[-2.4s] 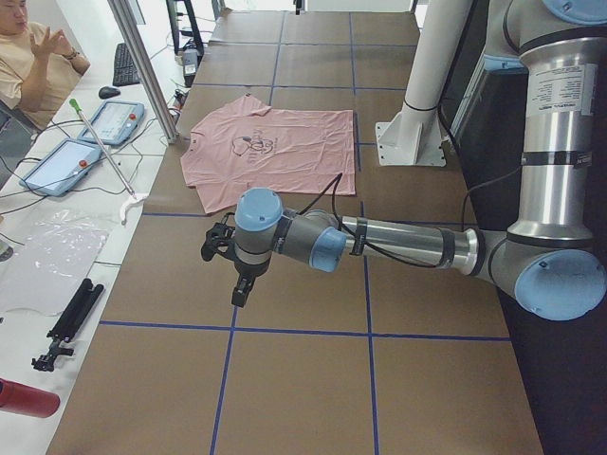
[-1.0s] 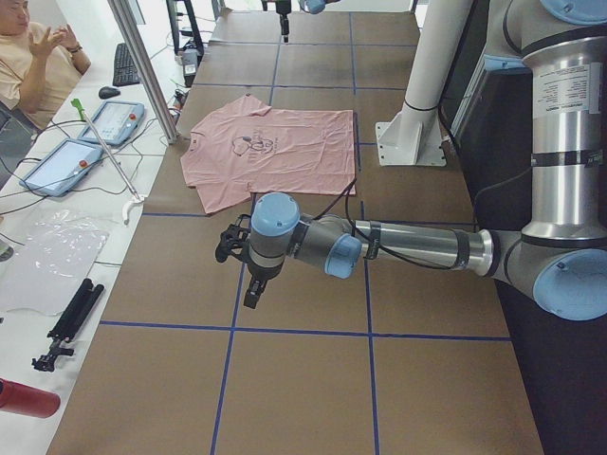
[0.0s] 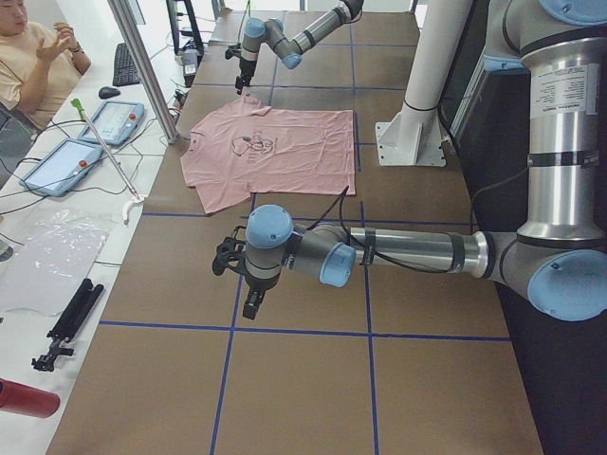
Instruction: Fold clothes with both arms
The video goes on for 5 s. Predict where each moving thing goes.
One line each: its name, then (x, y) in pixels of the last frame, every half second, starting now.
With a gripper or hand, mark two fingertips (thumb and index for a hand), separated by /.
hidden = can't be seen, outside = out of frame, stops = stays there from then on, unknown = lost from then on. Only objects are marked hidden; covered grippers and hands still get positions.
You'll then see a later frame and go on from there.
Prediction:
hand on the left: (57, 33)/(69, 36) (57, 35)/(68, 35) (57, 36)/(68, 35) (55, 37)/(66, 36) (52, 40)/(64, 37) (51, 39)/(63, 36) (54, 35)/(63, 33) (51, 35)/(55, 32) (50, 35)/(55, 32) (51, 35)/(58, 34) (52, 35)/(62, 35)
hand on the right: (62, 25)/(54, 26) (59, 23)/(51, 25) (59, 23)/(51, 25) (59, 18)/(51, 20) (58, 9)/(51, 10) (58, 6)/(51, 7) (59, 11)/(52, 11) (59, 28)/(51, 32) (58, 34)/(49, 40) stops
robot's left gripper: (252, 312)/(265, 282) (253, 313)/(265, 282) (253, 311)/(265, 281) (252, 310)/(265, 279) (252, 305)/(265, 274) (252, 298)/(266, 268) (251, 294)/(265, 264) (251, 264)/(262, 236) (245, 220)/(250, 197) (223, 219)/(226, 200) (210, 223)/(214, 207)
robot's right gripper: (239, 96)/(247, 88) (240, 97)/(247, 90) (243, 99)/(248, 94) (246, 98)/(246, 98) (243, 105)/(243, 104) (237, 113)/(237, 113) (231, 116)/(231, 116) (229, 116)/(234, 112) (247, 105)/(255, 99) (264, 96)/(271, 91) (268, 94)/(274, 89)

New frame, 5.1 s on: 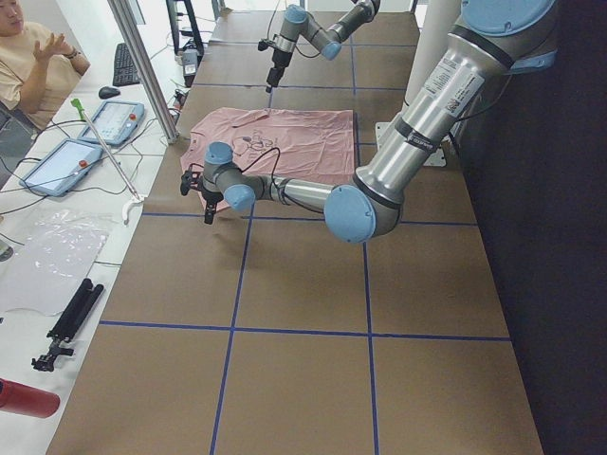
hand on the left: (52, 35)/(63, 35) (53, 36)/(64, 36) (54, 37)/(65, 37) (54, 37)/(65, 38) (54, 38)/(65, 37) (53, 38)/(64, 36) (48, 35)/(59, 31) (43, 31)/(53, 27) (42, 28)/(54, 24) (47, 24)/(62, 24) (50, 23)/(66, 26)
hand on the right: (54, 38)/(46, 43) (55, 38)/(48, 43) (56, 39)/(49, 43) (57, 39)/(49, 43) (57, 39)/(50, 42) (59, 38)/(50, 42) (59, 36)/(51, 37) (59, 34)/(52, 33) (57, 32)/(54, 27) (54, 28)/(54, 19) (52, 27)/(53, 17)
robot's left gripper: (210, 223)/(214, 207) (206, 219)/(209, 206) (207, 217)/(209, 208) (208, 215)/(209, 212) (209, 205)/(209, 205) (220, 177)/(220, 177) (223, 167)/(223, 167) (220, 163)/(220, 163) (219, 164)/(218, 161) (237, 159)/(236, 147) (258, 163)/(257, 149)
robot's right gripper: (268, 94)/(274, 89) (268, 94)/(274, 89) (268, 94)/(274, 89) (268, 94)/(274, 89) (268, 94)/(274, 89) (268, 94)/(275, 89) (269, 94)/(275, 89) (269, 95)/(275, 89) (269, 95)/(275, 90) (273, 97)/(280, 92) (310, 107)/(318, 100)

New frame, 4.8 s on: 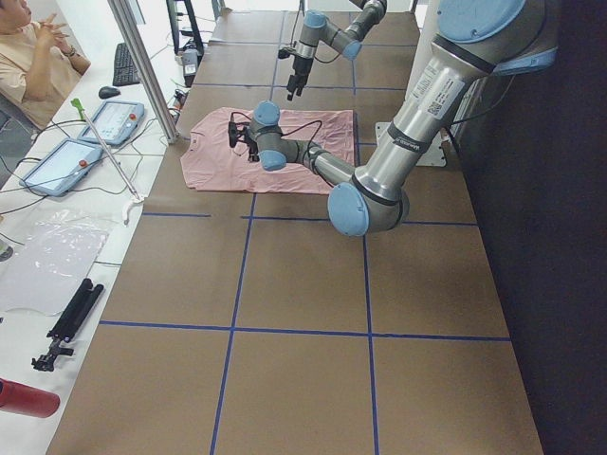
hand on the right: (52, 26)/(55, 14) (52, 28)/(50, 20) (51, 30)/(45, 26) (51, 31)/(43, 29) (51, 31)/(43, 30) (51, 31)/(43, 30) (53, 31)/(42, 29) (55, 31)/(40, 27) (55, 32)/(41, 29) stops
robot's left gripper: (250, 160)/(250, 147) (264, 167)/(263, 153) (266, 168)/(265, 153) (266, 169)/(265, 154) (266, 168)/(265, 152) (273, 170)/(270, 155) (314, 175)/(309, 161) (341, 184)/(334, 172) (348, 188)/(342, 176) (349, 192)/(342, 180) (352, 196)/(345, 185)
robot's right gripper: (288, 101)/(296, 97) (331, 110)/(339, 101) (342, 114)/(351, 105) (344, 116)/(352, 108) (347, 115)/(350, 112) (347, 112)/(347, 112) stops

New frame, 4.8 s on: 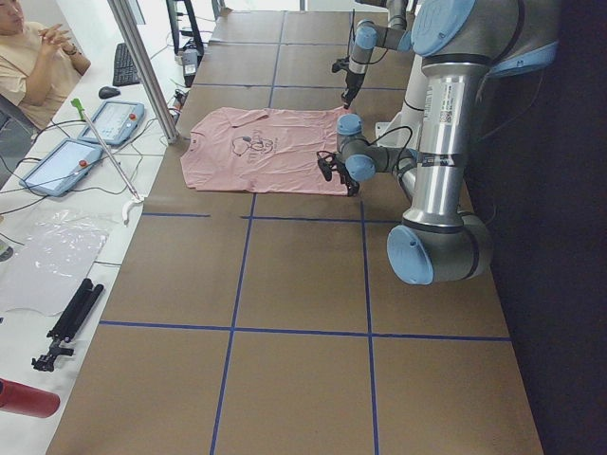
pink T-shirt: (270, 151) (270, 151) (270, 151) (270, 151) (272, 150) (278, 147) (281, 144) (270, 144) (258, 145) (252, 145) (250, 146)
hand on the left: (56, 27)/(69, 32) (56, 27)/(69, 32) (56, 27)/(68, 32) (56, 27)/(68, 33) (56, 28)/(67, 33) (56, 28)/(67, 34) (56, 28)/(67, 34) (53, 24)/(64, 30) (50, 20)/(61, 26) stops
robot's left gripper: (350, 195)/(344, 184) (353, 198)/(347, 187) (356, 199)/(350, 190) (356, 198)/(352, 192) (355, 193)/(354, 192) (358, 171)/(358, 171) (359, 157)/(358, 156) (319, 152)/(318, 151) (265, 161)/(265, 160) (239, 164)/(239, 164) (224, 172)/(224, 172)
robot's right gripper: (346, 109)/(346, 109) (346, 109)/(346, 109) (346, 109)/(346, 109) (346, 109)/(346, 109) (346, 108)/(346, 108) (353, 99)/(353, 99) (358, 91)/(358, 91) (314, 95)/(314, 94) (270, 90)/(270, 90) (246, 87)/(246, 87) (237, 96)/(238, 96)

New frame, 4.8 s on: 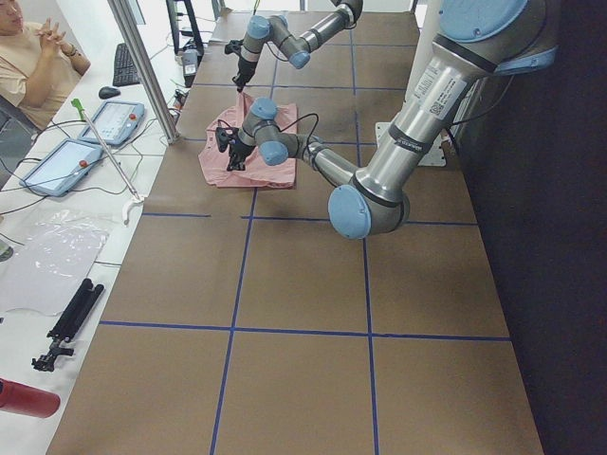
robot's left gripper: (231, 170)/(231, 169) (221, 176)/(221, 175) (219, 179)/(219, 179) (220, 178)/(220, 177) (229, 180)/(228, 175) (233, 176)/(232, 170) stops
robot's right gripper: (240, 92)/(240, 92) (236, 99)/(237, 99) (234, 101)/(234, 101) (234, 102)/(234, 102) (227, 100)/(234, 97) (256, 101)/(263, 97) (282, 101)/(289, 97) (287, 108)/(294, 104) (288, 109)/(294, 105) stops

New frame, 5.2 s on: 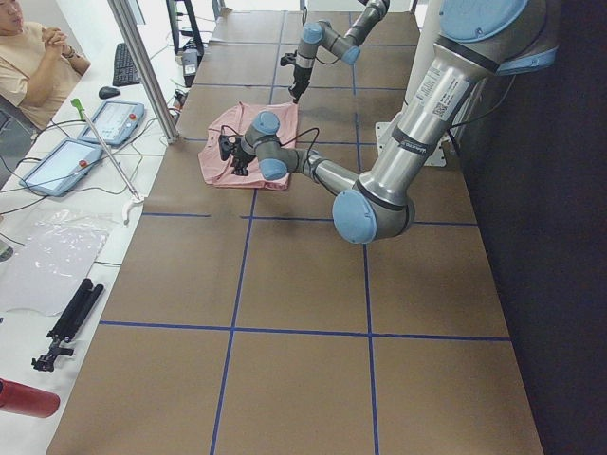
pink T-shirt: (250, 146) (293, 133) (309, 132) (312, 132) (312, 132) (312, 132) (312, 132) (312, 132) (310, 133) (307, 134) (304, 135)
robot's left gripper: (235, 174)/(233, 167) (238, 165)/(237, 158) (261, 159)/(259, 152) (298, 163)/(294, 157) (309, 177)/(305, 173) (313, 179)/(309, 174) (310, 176)/(307, 171) (309, 178)/(305, 172) (311, 179)/(308, 174) (308, 174)/(308, 174) (287, 175)/(287, 174)
robot's right gripper: (295, 104)/(296, 104) (342, 96)/(342, 96) (366, 96)/(366, 96) (354, 93)/(362, 89) (332, 85)/(344, 81) (321, 84)/(333, 82) stops

